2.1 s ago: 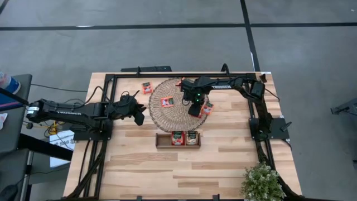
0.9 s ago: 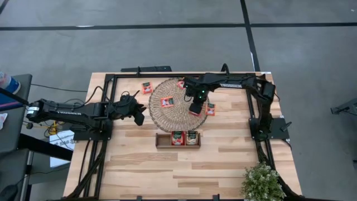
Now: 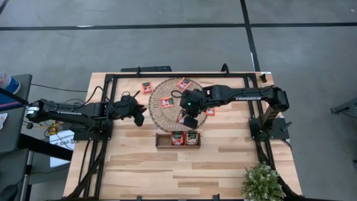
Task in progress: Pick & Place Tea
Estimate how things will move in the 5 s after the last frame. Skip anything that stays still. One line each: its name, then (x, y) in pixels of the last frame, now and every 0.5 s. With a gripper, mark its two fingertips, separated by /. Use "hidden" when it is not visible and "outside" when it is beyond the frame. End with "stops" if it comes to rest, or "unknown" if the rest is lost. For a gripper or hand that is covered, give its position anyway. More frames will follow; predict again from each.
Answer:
orange-red tea packet: (183, 118) (179, 128) (176, 131) (172, 135) (168, 136) (166, 134) (163, 133) (167, 130) stops
robot's left gripper: (145, 106)/(147, 108) (154, 114)/(155, 116) (159, 123)/(159, 125) (164, 124)/(163, 127) (164, 124)/(162, 129) (164, 123)/(163, 127) (163, 123)/(163, 127) (163, 121)/(164, 125) (164, 123)/(164, 123) (164, 125)/(164, 126) (164, 126)/(164, 126)
robot's right gripper: (186, 112)/(186, 112) (183, 121)/(183, 121) (180, 125)/(180, 125) (176, 126)/(176, 126) (172, 129)/(172, 129) (170, 127)/(170, 127) (167, 127)/(167, 127) (166, 125)/(166, 125) (165, 125)/(165, 125) (167, 126)/(167, 126) (169, 122)/(170, 118)

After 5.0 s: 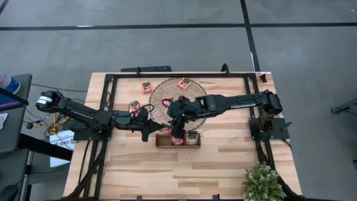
orange-red tea packet: (167, 130) (172, 132) (177, 134) stops
robot's left gripper: (164, 126)/(164, 126) (171, 130)/(171, 130) (177, 134)/(177, 134) (176, 136)/(176, 136) (174, 133)/(174, 133) (169, 134)/(169, 134) (179, 140)/(179, 140) (178, 138)/(178, 138) stops
robot's right gripper: (169, 122)/(170, 118) (170, 117)/(171, 112) (187, 100)/(188, 96) (199, 103)/(200, 101) (207, 107)/(208, 106) (206, 108)/(207, 107) (207, 113)/(207, 111) stops

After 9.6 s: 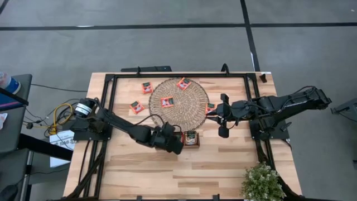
robot's left gripper: (177, 137)/(179, 138) (177, 134)/(179, 136) (176, 137)/(178, 138) (174, 139)/(177, 141) (173, 135)/(175, 137) (173, 138)/(175, 140) (158, 123)/(160, 126) (140, 120)/(142, 123) (133, 120)/(135, 121) (133, 122)/(134, 124) (142, 117)/(143, 119)
robot's right gripper: (206, 117)/(206, 115) (206, 117)/(206, 115) (206, 117)/(206, 115) (205, 117)/(206, 115) (205, 117)/(205, 115) (205, 117)/(205, 115) (206, 114)/(206, 112) (207, 105)/(207, 104) (204, 102)/(205, 100) (204, 100)/(205, 98) (207, 100)/(209, 96)

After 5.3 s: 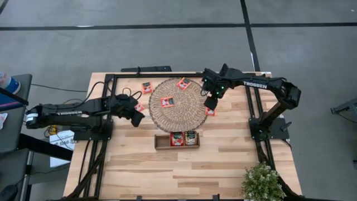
robot's right gripper: (209, 102)/(212, 98) (211, 104)/(213, 99) (209, 104)/(211, 99) (210, 104)/(213, 100) (210, 108)/(212, 104) (210, 105)/(212, 101) (211, 108)/(213, 104) (212, 108)/(213, 107) (214, 107)/(214, 107) (215, 105)/(215, 105) (207, 106)/(207, 106)

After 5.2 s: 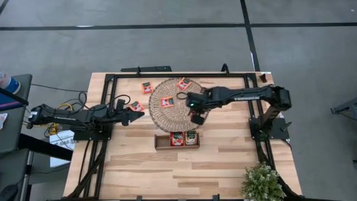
robot's left gripper: (145, 113)/(145, 113) (152, 111)/(152, 112) (161, 111)/(162, 112) (167, 111)/(168, 112) (166, 109)/(167, 110) (166, 109)/(167, 110) (166, 108)/(167, 109) (166, 109)/(167, 110) (167, 111)/(168, 112) (168, 110)/(170, 111) (169, 109)/(170, 110)
robot's right gripper: (197, 108)/(197, 108) (174, 109)/(174, 109) (173, 110)/(173, 110) (173, 111)/(173, 111) (175, 111)/(175, 111) (175, 112)/(175, 112) (175, 112)/(175, 112) (176, 112)/(176, 112) (177, 112)/(177, 112) (179, 111)/(179, 111) (180, 111)/(180, 111)

